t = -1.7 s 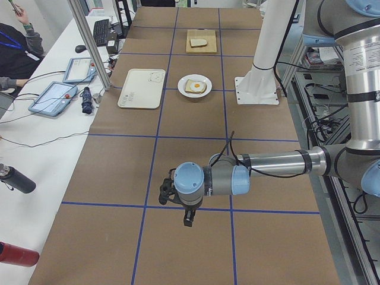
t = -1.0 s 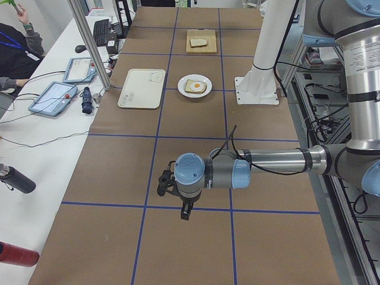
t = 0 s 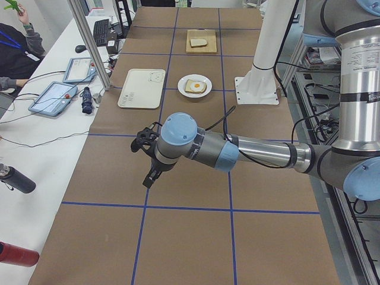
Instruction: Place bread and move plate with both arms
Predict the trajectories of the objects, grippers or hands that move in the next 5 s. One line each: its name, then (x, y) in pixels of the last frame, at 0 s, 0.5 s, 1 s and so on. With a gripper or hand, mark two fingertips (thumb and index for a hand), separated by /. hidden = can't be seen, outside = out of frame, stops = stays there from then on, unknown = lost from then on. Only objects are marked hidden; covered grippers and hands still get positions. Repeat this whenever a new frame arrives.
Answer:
plain bread slice: (198, 43) (198, 43) (198, 43) (198, 43) (198, 43) (198, 43) (198, 43) (198, 40) (198, 35) (189, 35) (191, 49)
human hand on the right: (18, 11)/(18, 5) (17, 12)/(17, 7) (15, 14)/(15, 9) (15, 16)/(12, 10) (17, 14)/(16, 9) (19, 12)/(19, 7) (19, 13)/(19, 7) (17, 14)/(17, 8) (16, 15)/(15, 9) (15, 16)/(12, 12) (14, 17)/(11, 12)
robot's right gripper: (191, 7)/(189, 2) (191, 18)/(191, 14) (192, 32)/(192, 29) (192, 39)/(192, 37) (194, 42)/(193, 39) (195, 42)/(195, 41) (196, 43)/(195, 42) (196, 42)/(196, 41) (194, 33)/(194, 33) (186, 31)/(186, 31) (183, 45)/(183, 45)

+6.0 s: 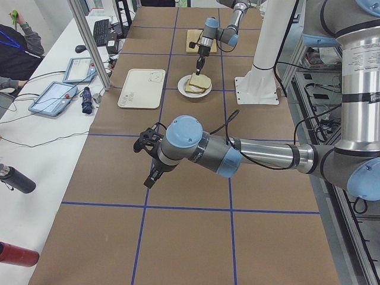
human hand on the right: (14, 17)/(10, 14) (12, 17)/(10, 13) (11, 18)/(9, 13) (10, 19)/(8, 14) (10, 21)/(7, 16) (10, 23)/(7, 18) (10, 25)/(6, 21) (8, 29)/(3, 25) stops
robot's left gripper: (149, 183)/(163, 164) (150, 184)/(164, 165) (150, 184)/(164, 165) (150, 184)/(164, 165) (149, 173)/(162, 154) (153, 154)/(162, 135) (163, 135)/(167, 116) (172, 118)/(176, 101) (183, 104)/(186, 89) (192, 98)/(195, 85) (195, 97)/(197, 88)
robot's right gripper: (198, 76)/(198, 76) (194, 78)/(194, 78) (192, 78)/(192, 78) (185, 70)/(187, 69) (172, 46)/(174, 42) (174, 25)/(174, 19) (186, 10)/(184, 5) (196, 7)/(194, 1) stops

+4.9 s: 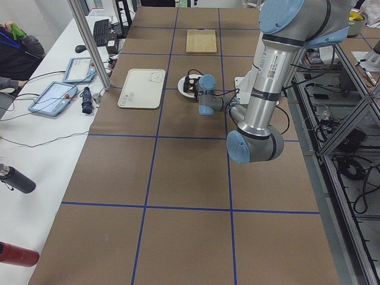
plain bread slice: (195, 84) (195, 84) (195, 84) (195, 84) (195, 82) (196, 81) (190, 76) (183, 71) (166, 71) (150, 72) (147, 74)
white round plate: (195, 86) (195, 86) (195, 86) (195, 85) (195, 84) (195, 83) (189, 79) (181, 75) (164, 75) (148, 77) (145, 80)
bread slice with fried egg: (195, 87) (195, 87) (195, 87) (196, 86) (196, 85) (196, 83) (191, 80) (182, 76) (165, 76) (147, 78) (144, 81)
robot's left gripper: (195, 97)/(197, 86) (195, 98)/(197, 90) (196, 101)/(197, 94) (199, 96)/(199, 92) (200, 95)/(200, 94) (200, 93)/(200, 92) (199, 89)/(199, 88) (190, 82)/(190, 82) (177, 76)/(177, 76) (159, 81)/(159, 81) (148, 84)/(148, 84)

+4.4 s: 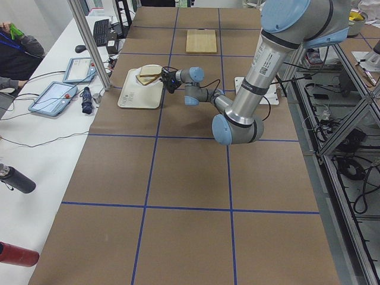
plain bread slice: (150, 71) (147, 74) (144, 76) (140, 79) stops
white round plate: (148, 77) (145, 80) (142, 82) (139, 85) stops
bread slice with fried egg: (148, 78) (145, 81) (142, 83) (139, 86) stops
human hand on the right: (6, 28)/(2, 25) (6, 28)/(2, 25) (6, 28)/(2, 25) (6, 28)/(2, 25) (7, 28)/(3, 24) (8, 28)/(3, 24) (7, 28)/(3, 25) (7, 28)/(2, 25) (7, 28)/(3, 25) (10, 30)/(6, 27) (10, 36)/(6, 36)
human hand on the left: (26, 82)/(27, 85) (26, 82)/(27, 85) (26, 82)/(27, 85) (26, 82)/(27, 85) (26, 82)/(27, 85) (26, 82)/(27, 85) (26, 82)/(27, 85) (26, 82)/(27, 85) (26, 82)/(27, 85) (23, 76)/(25, 79) (16, 63)/(21, 64)
robot's left gripper: (161, 80)/(161, 80) (149, 84)/(148, 84) (152, 84)/(151, 83) (158, 83)/(152, 73) (170, 80)/(163, 67) (178, 84)/(178, 71) (167, 95)/(173, 88) (147, 127)/(159, 120) (145, 178)/(157, 161) (165, 203)/(174, 183) (171, 208)/(178, 187)

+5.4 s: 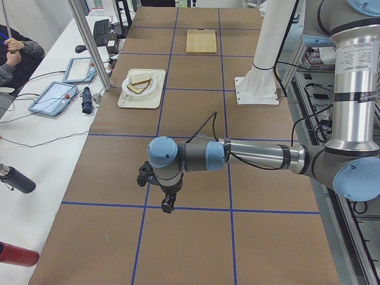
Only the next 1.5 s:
human hand on the right: (9, 40)/(5, 43) (16, 38)/(12, 42) (22, 35)/(19, 40) (29, 32)/(26, 38)
human hand on the left: (11, 52)/(17, 52) (16, 50)/(22, 50) (22, 49)/(27, 48) (27, 47)/(32, 46)
robot's left gripper: (172, 209)/(179, 187) (174, 209)/(182, 188) (177, 210)/(184, 189) (181, 210)/(188, 189)

